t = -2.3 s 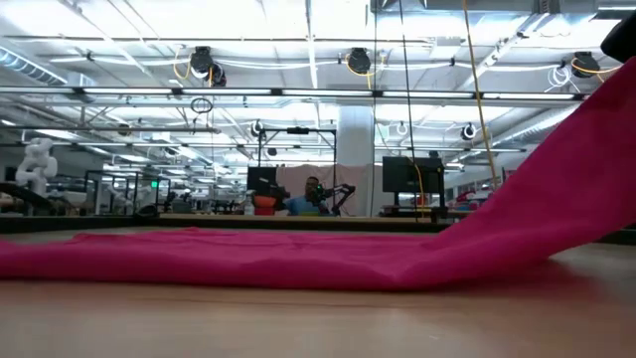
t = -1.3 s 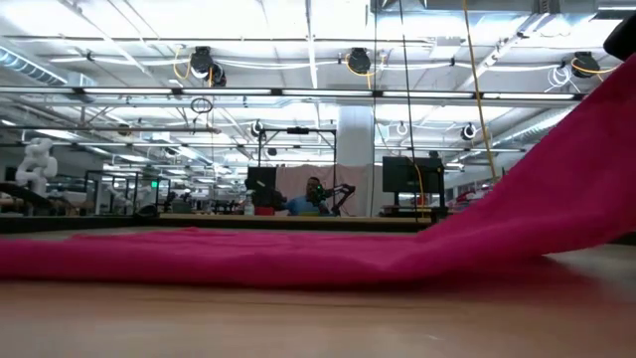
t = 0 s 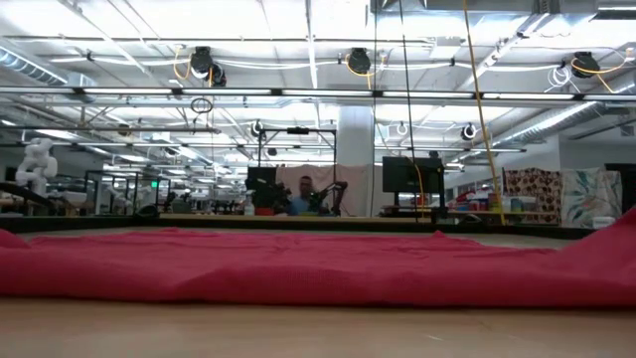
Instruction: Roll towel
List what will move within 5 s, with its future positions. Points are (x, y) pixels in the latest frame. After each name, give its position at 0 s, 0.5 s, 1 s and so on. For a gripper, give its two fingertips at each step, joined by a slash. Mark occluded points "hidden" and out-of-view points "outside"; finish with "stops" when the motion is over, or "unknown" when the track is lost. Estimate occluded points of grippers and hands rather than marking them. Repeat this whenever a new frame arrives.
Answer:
pink-red towel: (328, 266) (329, 266) (331, 266) (339, 265) (365, 259) (363, 260) (362, 260) (362, 260) (359, 261) stops

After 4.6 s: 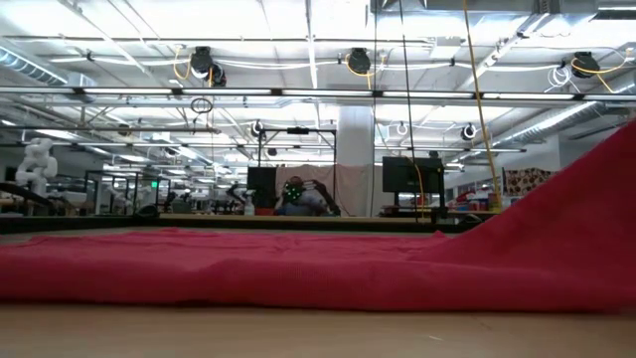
pink-red towel: (358, 262) (356, 262) (355, 262) (352, 263) (348, 264) (344, 266) (338, 269) (332, 273) stops

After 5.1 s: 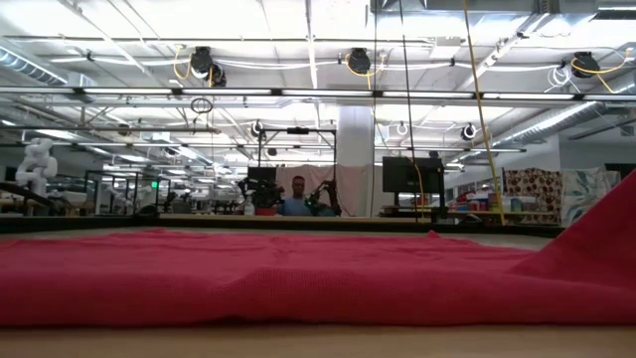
pink-red towel: (330, 275) (328, 221) (313, 167) (288, 189) (273, 197) (270, 214) (270, 214) (268, 211) (297, 172) (303, 124) (318, 141)
left gripper: outside outside outside outside (94, 109)/(95, 105) (92, 115)/(93, 111) (98, 117)/(99, 113) (98, 121)/(99, 117) (43, 44)/(46, 40) outside outside
right gripper: outside outside (542, 36)/(544, 31) (481, 99)/(483, 94) (456, 155)/(456, 151) (448, 154)/(448, 150) (440, 141)/(441, 137) (432, 135)/(433, 131) (523, 36)/(525, 32) outside outside

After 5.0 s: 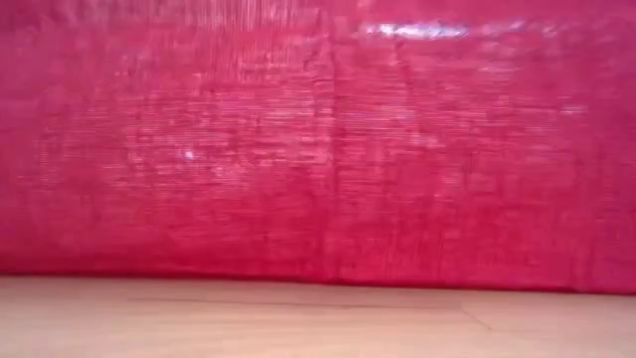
pink-red towel: (318, 141) (322, 177) (320, 199) (310, 209) (306, 221) (307, 228) (308, 235) (308, 241) (296, 248) (297, 251) (310, 258)
left gripper: outside (72, 47)/(75, 44) (109, 83)/(112, 80) (110, 86)/(113, 83) (110, 118)/(113, 115) (122, 139)/(125, 136) (133, 159)/(136, 156) (149, 174)/(152, 171) (156, 172)/(159, 169) (156, 166)/(160, 163) (160, 138)/(165, 137)
right gripper: outside (584, 51)/(582, 48) (573, 120)/(570, 117) (554, 148)/(550, 145) (543, 175)/(539, 172) (542, 191)/(538, 188) (541, 207)/(537, 204) (539, 212)/(535, 209) (540, 218)/(535, 215) (550, 207)/(542, 202) (529, 150)/(526, 146)

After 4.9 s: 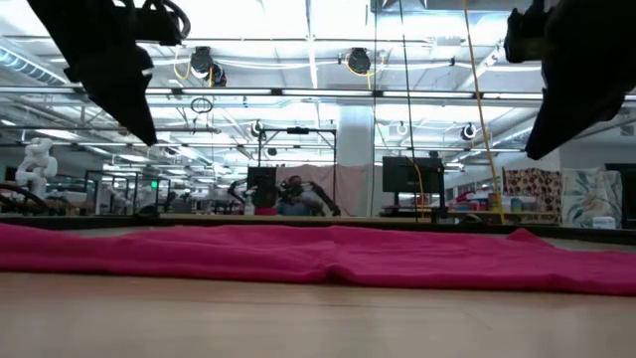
left gripper: (150, 146)/(156, 142) (200, 104)/(199, 114) (250, 62)/(242, 85) (270, 12)/(207, 48) (272, 85)/(221, 82) (304, 85)/(233, 92) (259, 200)/(215, 198) (232, 207)/(194, 197) (255, 206)/(235, 199) (264, 240)/(259, 238) (256, 239)/(253, 236)
right gripper: (535, 159)/(527, 153) (506, 114)/(524, 115) (478, 69)/(522, 77) (543, 6)/(514, 48) (549, 40)/(518, 80) (473, 121)/(499, 134) (435, 221)/(470, 182) (417, 239)/(452, 200) (377, 205)/(392, 194) (361, 228)/(364, 224) (358, 246)/(361, 241)

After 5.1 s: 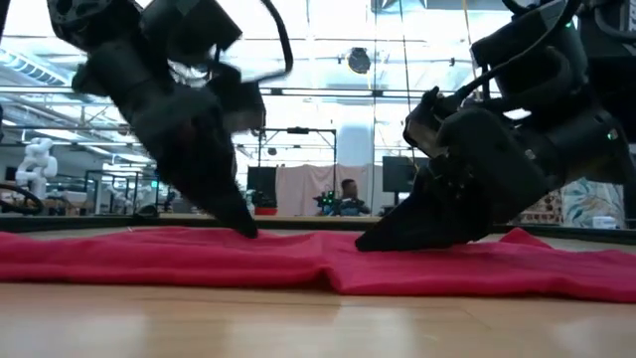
pink-red towel: (314, 263) (314, 265) (317, 269) (321, 273) (322, 274) stops
left gripper: (254, 238)/(252, 235) (203, 150)/(200, 148) (158, 136)/(159, 133) (113, 123)/(118, 118) (89, 108)/(92, 103) (78, 93)/(78, 89) (68, 79)/(63, 76) (36, 109)/(65, 91) (32, 117)/(74, 94) (38, 117)/(79, 92) (39, 123)/(78, 93)
right gripper: (357, 248)/(359, 243) (397, 204)/(400, 200) (447, 168)/(447, 162) (497, 132)/(494, 124) outside outside outside outside outside outside outside

